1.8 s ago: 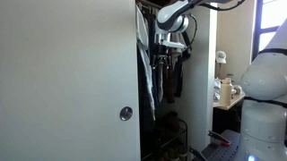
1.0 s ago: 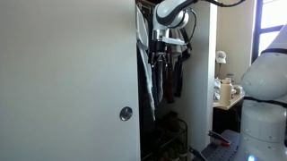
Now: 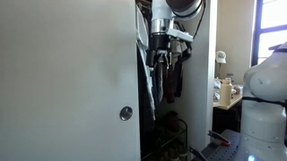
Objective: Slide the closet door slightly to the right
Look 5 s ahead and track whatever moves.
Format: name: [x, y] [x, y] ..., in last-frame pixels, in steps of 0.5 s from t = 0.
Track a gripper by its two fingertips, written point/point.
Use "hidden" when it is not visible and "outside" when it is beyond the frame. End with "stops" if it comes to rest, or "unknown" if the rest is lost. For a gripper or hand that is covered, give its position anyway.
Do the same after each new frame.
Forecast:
gripper: [164, 75]/[153, 76] [160, 88]/[148, 92] [160, 90]/[148, 95] [157, 99]/[144, 106] [155, 104]/[141, 113] [153, 108]/[139, 118] [148, 108]/[136, 118] [145, 110]/[133, 118] [138, 108]/[124, 115] [138, 107]/[124, 115] [143, 105]/[130, 116]

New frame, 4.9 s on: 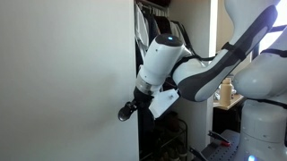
gripper: [141, 106]/[127, 116] [150, 104]/[136, 114] [153, 103]/[138, 113] [150, 104]/[135, 113] [148, 105]/[134, 114] [149, 107]/[136, 117] [150, 108]/[137, 118] [157, 105]/[144, 114] [163, 101]/[150, 110] [160, 107]/[145, 114] [158, 106]/[141, 114]

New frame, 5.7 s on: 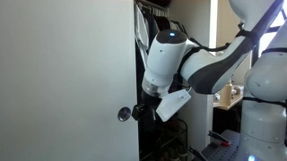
white sliding closet door: [68, 80] [68, 80] [68, 80] [68, 80] [68, 80] [69, 80] [72, 80] [75, 80] [79, 80] [82, 80] [85, 80]
gripper: [152, 109]/[138, 120] [148, 109]/[135, 119] [145, 108]/[132, 116] [144, 108]/[132, 117] [145, 109]/[132, 117] [149, 108]/[136, 116] [154, 106]/[141, 115] [161, 104]/[149, 112] [172, 99]/[159, 107] [180, 93]/[167, 101] [187, 84]/[174, 91]

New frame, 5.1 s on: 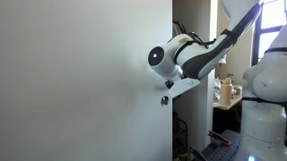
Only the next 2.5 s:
gripper: [189, 80]/[176, 88] [197, 68]/[183, 77] [203, 58]/[188, 67] [203, 54]/[187, 60] [197, 51]/[183, 55] [193, 49]/[180, 52]

